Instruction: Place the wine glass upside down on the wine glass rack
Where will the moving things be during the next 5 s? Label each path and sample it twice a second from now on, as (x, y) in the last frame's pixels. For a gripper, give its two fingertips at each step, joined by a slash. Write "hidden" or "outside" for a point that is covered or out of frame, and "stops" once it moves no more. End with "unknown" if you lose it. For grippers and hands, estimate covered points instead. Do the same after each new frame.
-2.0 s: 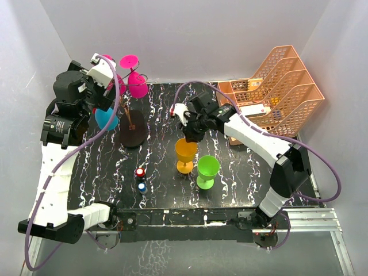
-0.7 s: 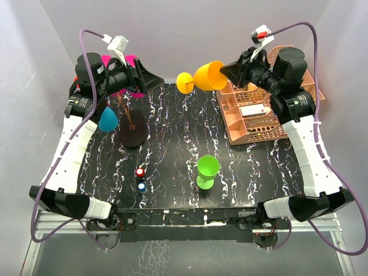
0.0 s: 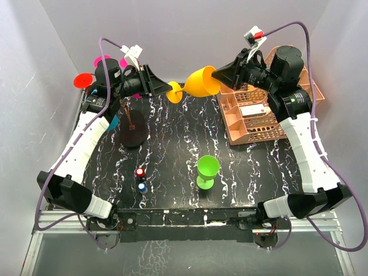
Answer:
orange wine glass: (197, 84) (196, 83) (196, 84) (192, 88) (175, 87) (157, 95) (144, 105) (137, 108) (132, 109) (130, 112) (129, 116)
robot's left gripper: (169, 87)/(172, 87) (170, 88)/(173, 88) (170, 89)/(172, 89) (168, 89)/(168, 89) (147, 76)/(148, 76) (130, 70)/(131, 71) (126, 83)/(126, 84) (123, 87)/(123, 87) (116, 88)/(117, 88) (116, 90)/(116, 91) (117, 95)/(118, 95)
robot's right gripper: (212, 73)/(213, 72) (212, 72)/(213, 71) (211, 71)/(212, 71) (207, 79)/(216, 70) (217, 78)/(234, 65) (222, 106)/(239, 97) (225, 106)/(242, 97) stops

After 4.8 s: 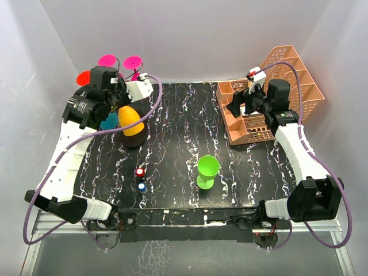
robot's left gripper: (117, 93)/(117, 94) (118, 96)/(118, 97) (118, 96)/(119, 97) (120, 97)/(120, 98) (123, 94)/(124, 95) (126, 96)/(127, 97) (126, 96)/(128, 99) (126, 93)/(129, 101) (127, 92)/(132, 102) (129, 90)/(140, 104) (106, 73)/(129, 87)
robot's right gripper: (227, 106)/(244, 97) (228, 106)/(244, 97) (228, 106)/(244, 98) (228, 106)/(245, 98) (228, 106)/(245, 98) (228, 106)/(245, 98) (229, 106)/(245, 98) (228, 106)/(245, 98) (228, 107)/(244, 99) (222, 121)/(232, 105) (207, 157)/(210, 138)

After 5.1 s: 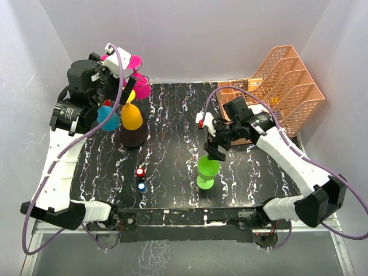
green wine glass: (208, 171) (208, 171) (208, 164) (207, 133) (205, 84) (199, 81) (198, 82) (197, 83) (191, 85) (182, 85) (167, 75)
robot's left gripper: (104, 72)/(127, 86) (99, 70)/(123, 83) (97, 70)/(123, 83) (98, 68)/(125, 78) (129, 67)/(150, 76) (156, 78)/(169, 80) (166, 87)/(174, 88) (170, 88)/(172, 88) (170, 88)/(170, 88) (157, 79)/(157, 80) (138, 60)/(139, 61)
robot's right gripper: (208, 158)/(210, 139) (208, 162)/(210, 149) (208, 157)/(208, 154) (211, 120)/(212, 119) (218, 73)/(219, 73) (216, 73)/(218, 72) (212, 74)/(213, 74) (212, 74)/(213, 73) (210, 77)/(214, 74) (219, 78)/(230, 71) (219, 97)/(232, 88)

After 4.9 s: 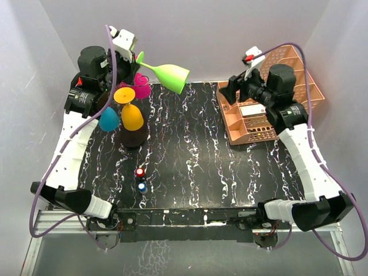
green wine glass: (167, 75) (164, 73) (161, 78) (157, 85) (153, 90) (150, 92) (150, 96) (151, 100) stops
robot's left gripper: (140, 64)/(140, 64) (141, 56)/(142, 56) (139, 61)/(139, 62) (139, 66)/(139, 67) (136, 71)/(136, 71) (132, 72)/(133, 73) (133, 76)/(134, 76) (136, 79)/(137, 80) (138, 81)/(139, 82) stops
robot's right gripper: (220, 89)/(233, 80) (221, 114)/(234, 104) stops

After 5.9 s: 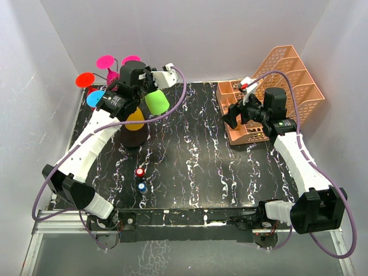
green wine glass: (155, 98) (152, 98) (149, 100) (147, 100) (147, 98) (147, 96) stops
robot's left gripper: (142, 76)/(142, 76) (139, 76)/(139, 77) (138, 76)/(139, 79) (136, 77)/(138, 81) (134, 78)/(136, 83) (130, 78)/(133, 83) (123, 74)/(126, 79) (71, 68)/(100, 77) (75, 85)/(103, 87) (74, 97)/(102, 99) (78, 102)/(105, 104)
robot's right gripper: (222, 116)/(235, 105) (222, 117)/(235, 105) (222, 117)/(235, 105) (222, 117)/(235, 106) (222, 118)/(235, 107) (222, 118)/(235, 107) (222, 119)/(236, 107) (236, 100)/(257, 93) (238, 88)/(260, 84) (248, 86)/(273, 77) (261, 95)/(288, 88)

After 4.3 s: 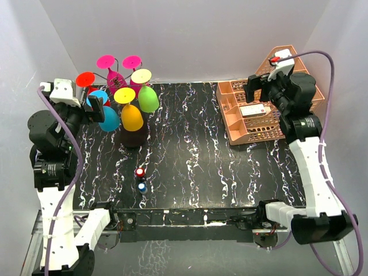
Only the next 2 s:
robot's left gripper: (73, 94)/(102, 97) (75, 101)/(103, 103) (81, 104)/(107, 106) (79, 104)/(105, 105) (78, 104)/(104, 105)
robot's right gripper: (245, 85)/(269, 77) (254, 95)/(280, 87) (262, 95)/(289, 90) (262, 95)/(288, 91) (262, 97)/(288, 93)

